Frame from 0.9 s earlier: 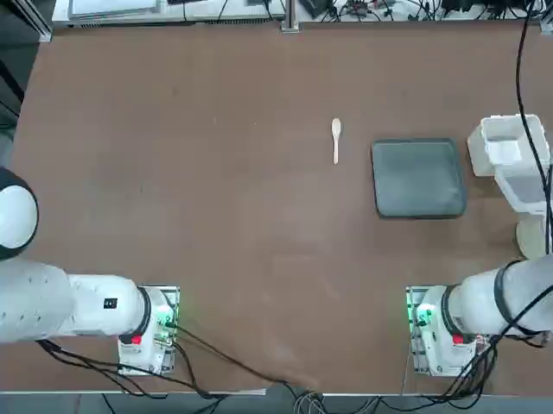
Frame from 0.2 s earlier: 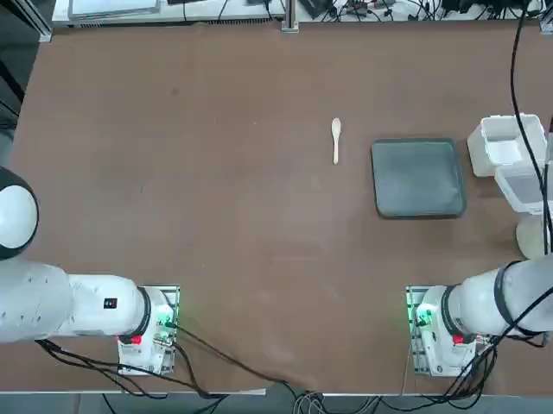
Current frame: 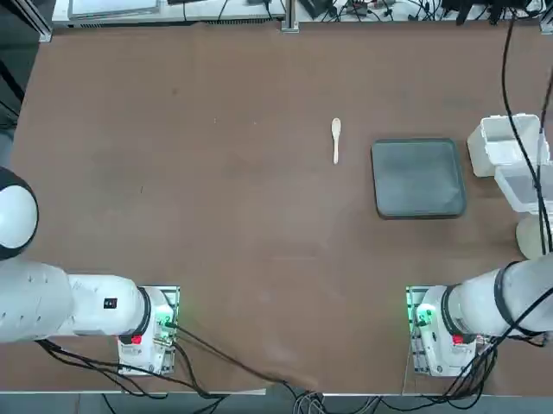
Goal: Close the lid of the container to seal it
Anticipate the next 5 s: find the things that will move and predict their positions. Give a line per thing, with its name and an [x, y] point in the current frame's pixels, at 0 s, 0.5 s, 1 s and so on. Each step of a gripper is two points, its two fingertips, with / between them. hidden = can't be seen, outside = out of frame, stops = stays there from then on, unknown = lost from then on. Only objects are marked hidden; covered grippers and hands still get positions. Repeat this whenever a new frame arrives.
white hinged container lid: [527, 188] [527, 188] [527, 188] [527, 188] [527, 188] [527, 188] [528, 187] [529, 186] [527, 169] [524, 147] [522, 131]
right gripper: [460, 24]/[493, 24] [453, 79]/[485, 75] [449, 143]/[476, 139] [457, 186]/[469, 183] [471, 204]/[478, 202] [486, 215]/[493, 214] [495, 217]/[502, 216] [503, 216]/[510, 214] [508, 199]/[515, 196] [512, 176]/[520, 173] [517, 150]/[525, 147]

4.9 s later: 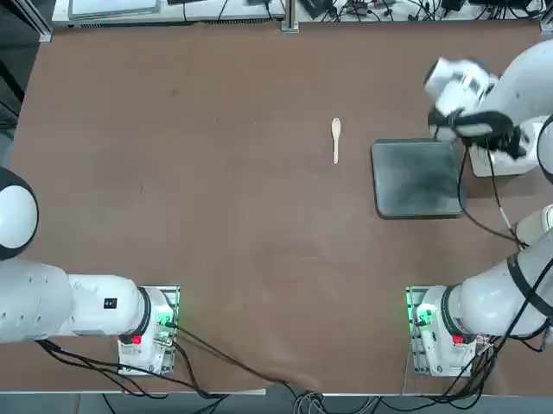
right gripper: [516, 159]/[524, 155] [522, 125]/[530, 122] [528, 91]/[537, 89] [527, 91]/[535, 89] [523, 102]/[530, 101] [519, 108]/[526, 107] [516, 110]/[523, 109] [512, 112]/[519, 111] [513, 112]/[520, 111] [513, 111]/[520, 111] [525, 101]/[534, 100]

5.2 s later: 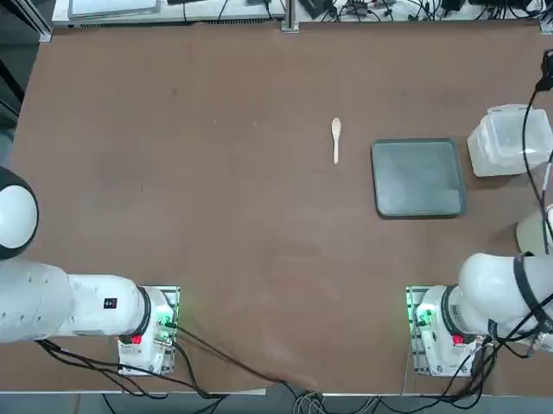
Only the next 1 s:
right gripper: [537, 91]/[547, 90] [526, 53]/[548, 55] [495, 22]/[529, 25]

